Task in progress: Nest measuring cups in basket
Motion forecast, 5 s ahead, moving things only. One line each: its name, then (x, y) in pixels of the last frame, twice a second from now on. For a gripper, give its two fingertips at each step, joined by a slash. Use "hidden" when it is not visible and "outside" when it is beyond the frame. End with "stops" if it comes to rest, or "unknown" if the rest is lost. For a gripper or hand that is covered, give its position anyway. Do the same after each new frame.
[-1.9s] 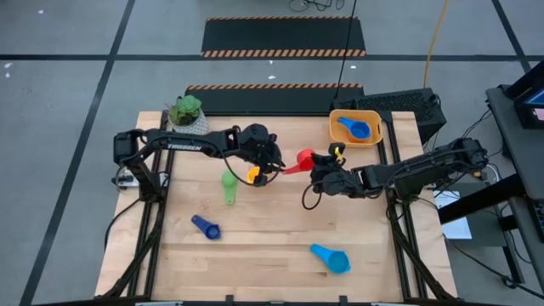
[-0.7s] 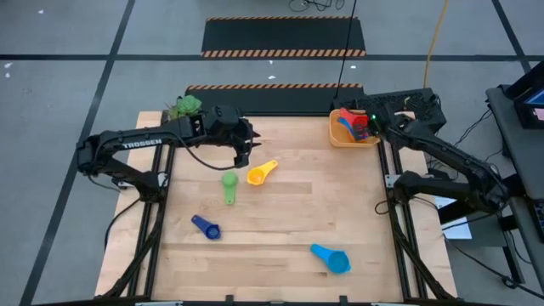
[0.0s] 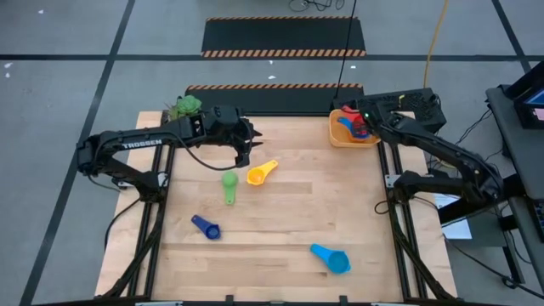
red measuring cup: (355, 117) (350, 121) hidden hidden hidden hidden hidden hidden (349, 130) stops
robot's left gripper: (262, 135)/(263, 143) (262, 135)/(263, 143) (262, 137)/(263, 144) (263, 137)/(263, 144) (264, 137)/(265, 144) (265, 138)/(265, 146) (265, 140)/(265, 148) (264, 141)/(265, 149) (265, 144)/(265, 152) (277, 175)/(275, 184) (293, 215)/(290, 223)
robot's right gripper: (372, 122)/(372, 122) (367, 126)/(367, 126) (365, 126)/(367, 126) (357, 124)/(363, 123) (347, 126)/(350, 125) (353, 130)/(353, 129) (352, 132)/(352, 131) (348, 132)/(349, 131) (344, 130)/(344, 130) (329, 151)/(329, 151) (326, 167)/(326, 167)

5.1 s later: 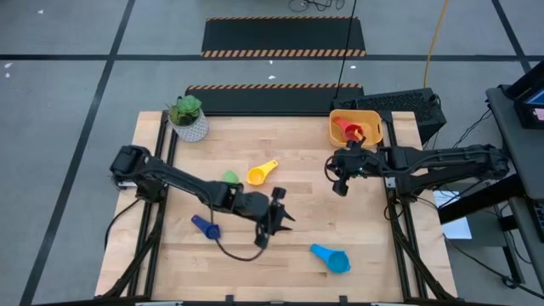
light blue measuring cup: (332, 258) (332, 258) (332, 258) (332, 258) (332, 258) (332, 258) (332, 258) (332, 258) (333, 254) (334, 242) (327, 230)
robot's left gripper: (295, 220)/(292, 228) (310, 235)/(307, 242) (314, 245)/(309, 256) (318, 240)/(313, 256) (318, 241)/(314, 256) (318, 242)/(313, 257) (319, 245)/(315, 256) (321, 248)/(316, 260) (321, 247)/(318, 255) (321, 234)/(319, 242) (315, 223)/(313, 230)
robot's right gripper: (327, 167)/(327, 167) (329, 168)/(329, 167) (331, 168)/(331, 168) (330, 168)/(330, 168) (330, 168)/(330, 168) (330, 168)/(330, 167) (330, 168)/(330, 167) (330, 168)/(330, 167) (330, 168)/(330, 167) (330, 168)/(330, 168) (334, 175)/(335, 174)

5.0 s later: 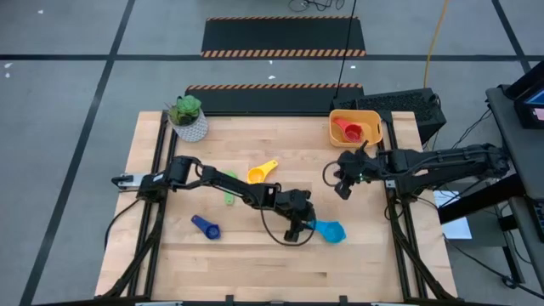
light blue measuring cup: (327, 230) (327, 230) (327, 230) (327, 230) (326, 226) (326, 206) (337, 171) (348, 136) (351, 123) stops
robot's left gripper: (315, 223)/(313, 230) (314, 221)/(312, 229) (315, 221)/(313, 229) (315, 221)/(313, 229) (311, 218)/(308, 227) (282, 194)/(281, 205) (271, 190)/(271, 197) (272, 192)/(271, 200) stops
robot's right gripper: (334, 175)/(335, 174) (336, 208)/(339, 204) (342, 226)/(345, 221) (337, 231)/(340, 226) (337, 223)/(338, 222) (337, 200)/(337, 200) (352, 147)/(352, 147) (366, 124)/(366, 124) (363, 127)/(364, 127) stops

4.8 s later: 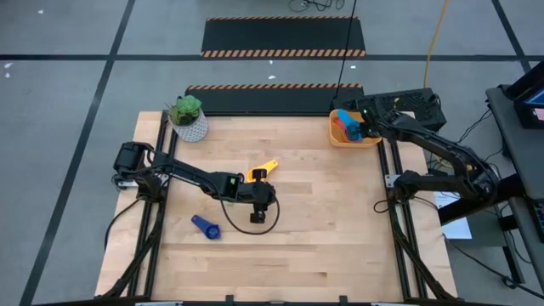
robot's left gripper: (275, 194)/(274, 202) (275, 194)/(274, 202) (275, 194)/(274, 202) (275, 193)/(274, 201) (264, 182)/(264, 190) (258, 171)/(259, 179) (254, 161)/(257, 167) (260, 158)/(264, 165) (260, 161)/(267, 171) (263, 166)/(266, 173) (266, 174)/(266, 174)
robot's right gripper: (363, 128)/(363, 128) (360, 126)/(360, 126) (360, 126)/(363, 125) (356, 125)/(363, 123) (336, 143)/(341, 138) (328, 163)/(331, 157) (326, 164)/(329, 157) stops

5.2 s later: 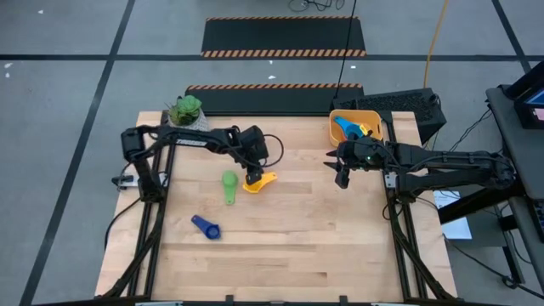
yellow measuring cup: (258, 182) (258, 182) (257, 182) (257, 183) (257, 183) (257, 183) (259, 182) (260, 184) (265, 190) stops
robot's left gripper: (263, 173)/(263, 173) (243, 176)/(244, 176) (240, 179)/(240, 179) (246, 195)/(246, 196) (252, 196)/(252, 197) (248, 169)/(248, 177) (250, 169)/(249, 179) (256, 171)/(253, 180) (263, 182)/(260, 192) (261, 181)/(259, 190) (259, 179)/(258, 189)

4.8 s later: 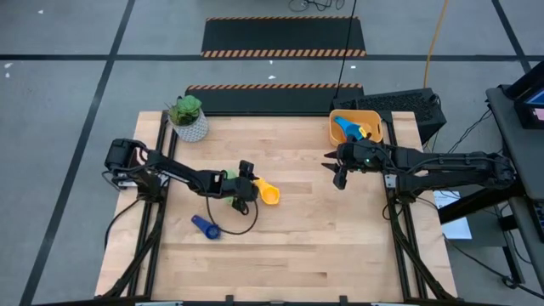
yellow measuring cup: (267, 191) (268, 191) (269, 192) (274, 187) (279, 178) (281, 171) (280, 156) (281, 152) (280, 147) stops
robot's left gripper: (259, 179)/(257, 188) (262, 179)/(260, 189) (268, 181)/(266, 189) (272, 178)/(272, 179) (275, 169)/(275, 169) (276, 161)/(276, 161) (274, 147)/(274, 147) (276, 144)/(276, 144) (274, 138)/(274, 138) stops
robot's right gripper: (322, 163)/(325, 156) (322, 163)/(325, 156) (322, 163)/(325, 156) (322, 163)/(324, 156) (321, 160)/(324, 154) (319, 147)/(324, 143) (296, 159)/(298, 155) (297, 154)/(300, 151) (297, 150)/(301, 146) (288, 154)/(290, 150) (287, 152)/(288, 150)

